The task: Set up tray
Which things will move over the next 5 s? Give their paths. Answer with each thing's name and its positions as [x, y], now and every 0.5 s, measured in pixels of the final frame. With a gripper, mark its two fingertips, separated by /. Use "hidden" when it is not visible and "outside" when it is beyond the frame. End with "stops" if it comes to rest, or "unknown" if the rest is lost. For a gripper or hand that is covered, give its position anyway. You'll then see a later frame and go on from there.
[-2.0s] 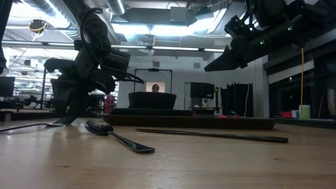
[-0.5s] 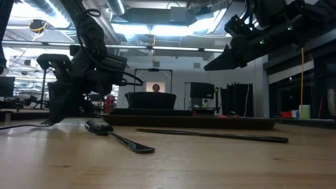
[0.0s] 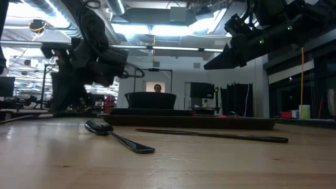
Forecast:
metal fork: [26, 117] [63, 98] [111, 74] [151, 50] [165, 51] [166, 50] [167, 47] [168, 44] [170, 42] stops
robot's left gripper: [60, 110]/[60, 110] [86, 72]/[86, 72] [98, 42]/[98, 42] [128, 24]/[128, 24] [145, 33]/[145, 33] [146, 34]/[146, 34] [146, 33]/[146, 33] [146, 32]/[146, 32] [147, 30]/[147, 30] stops
robot's right gripper: [203, 67]/[204, 67] [203, 67]/[204, 67] [203, 67]/[204, 67] [201, 60]/[201, 60] [202, 52]/[203, 52] [188, 40]/[188, 39] [167, 44]/[167, 43] [164, 40]/[166, 37] [166, 41]/[169, 38] stops

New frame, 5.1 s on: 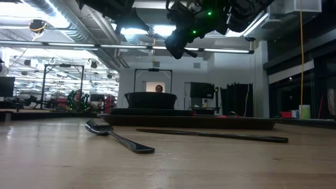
metal fork: [171, 42] [172, 41] [172, 40] [174, 42] [179, 48] [186, 59] [199, 64] [209, 73] [213, 91] [214, 107] [215, 112]
robot's left gripper: [148, 29]/[148, 29] [148, 28]/[148, 28] [148, 28]/[148, 28] [145, 22]/[146, 21] [140, 19]/[140, 18] [135, 38]/[135, 38] stops
robot's right gripper: [166, 42]/[168, 39] [168, 42]/[170, 39] [169, 41]/[169, 40] [171, 41]/[172, 40] [175, 48]/[175, 48] [178, 62]/[179, 62] [195, 64]/[196, 64] [205, 73]/[206, 74] [209, 99]/[210, 99] [212, 108]/[213, 108] [212, 116]/[213, 116]

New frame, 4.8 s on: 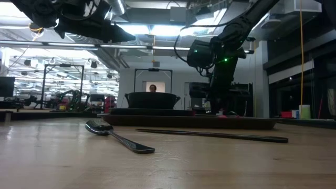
robot's right gripper: [212, 114]/[213, 114] [211, 116]/[212, 116] [211, 121]/[212, 121] [211, 121]/[213, 121] [212, 121]/[214, 122] [212, 121]/[214, 122] [212, 121]/[214, 122] [212, 121]/[214, 121] [209, 121]/[217, 121] [208, 107]/[215, 108] [204, 84]/[210, 85]

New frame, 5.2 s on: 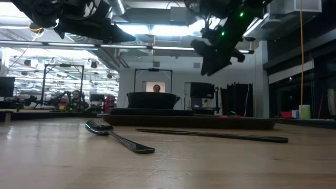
robot's left gripper: [135, 39]/[135, 38] [136, 45]/[136, 45] [133, 46]/[131, 45] [124, 49]/[122, 45] [103, 67]/[101, 59] [91, 101]/[91, 94] [91, 119]/[92, 115] [94, 118]/[95, 113] [94, 123]/[94, 119] [95, 126]/[95, 121] [94, 133]/[94, 130]
robot's right gripper: [201, 75]/[207, 75] [195, 73]/[200, 74] [191, 62]/[195, 64] [188, 67]/[192, 68] [183, 60]/[187, 64] [182, 55]/[185, 59] stops

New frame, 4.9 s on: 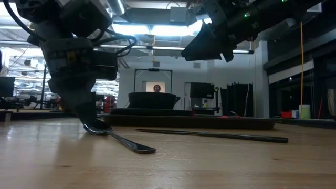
metal spoon: [116, 136] [113, 138] [120, 133] [145, 101] [155, 77] [158, 62] [160, 55] [162, 54] [163, 53] stops
robot's left gripper: [92, 132]/[92, 128] [96, 130]/[95, 127] [100, 121]/[99, 121] [116, 86]/[116, 86] [128, 68]/[128, 68] [135, 53]/[135, 53] [138, 49]/[138, 49] stops
robot's right gripper: [181, 54]/[185, 58] [181, 54]/[185, 58] [181, 54]/[185, 58] [181, 54]/[185, 58] [178, 44]/[182, 48] [174, 23]/[178, 24] [160, 31]/[164, 28] [153, 52]/[157, 46] [155, 52]/[159, 46] [157, 51]/[159, 48] [157, 51]/[159, 49]

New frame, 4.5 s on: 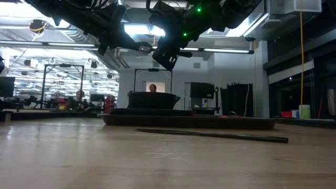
metal spoon: [163, 51] [164, 51] [164, 50] [165, 49] [165, 50] [166, 45] [169, 34] [178, 37] [190, 48] [197, 60] [202, 70]
robot's left gripper: [138, 48]/[138, 48] [139, 47]/[139, 47] [139, 47]/[140, 47] [139, 47]/[140, 47] [140, 46]/[140, 46] [139, 40]/[140, 39] [128, 34]/[128, 31] [127, 36]/[126, 34] stops
robot's right gripper: [157, 51]/[159, 48] [157, 51]/[159, 49] [160, 52]/[161, 50] [161, 53]/[162, 51] [161, 53]/[162, 52] [165, 51]/[165, 50] [167, 40]/[167, 40] [177, 43]/[178, 43] [182, 50]/[183, 50] [187, 64]/[188, 64] [198, 76]/[199, 76]

